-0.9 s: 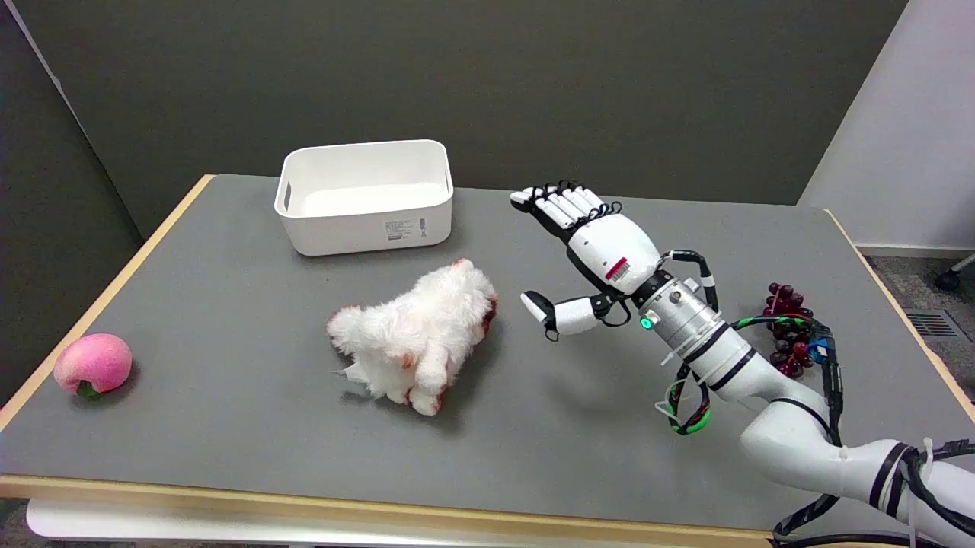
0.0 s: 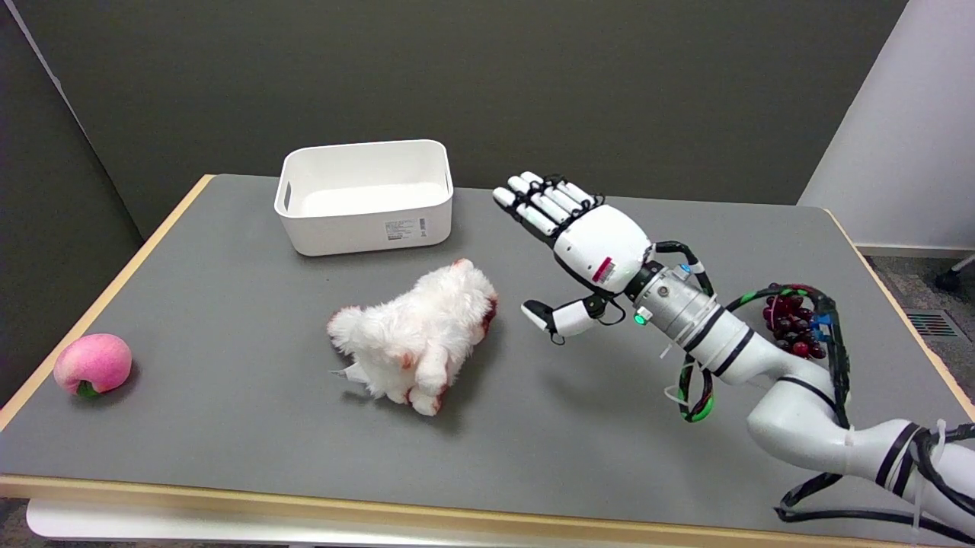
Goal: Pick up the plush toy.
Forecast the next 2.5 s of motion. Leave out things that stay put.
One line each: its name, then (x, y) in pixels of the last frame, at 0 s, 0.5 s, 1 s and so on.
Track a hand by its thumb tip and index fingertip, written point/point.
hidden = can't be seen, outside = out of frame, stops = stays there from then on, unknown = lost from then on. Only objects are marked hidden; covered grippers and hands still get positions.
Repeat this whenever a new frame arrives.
white plush toy: (414, 335) (414, 335) (414, 335) (414, 335) (404, 326) (396, 320)
white robot hand: (524, 307)/(497, 195) (513, 326)/(454, 227) (489, 349)/(413, 265) (463, 352)/(382, 276) (446, 335)/(382, 277) (433, 321)/(381, 279)

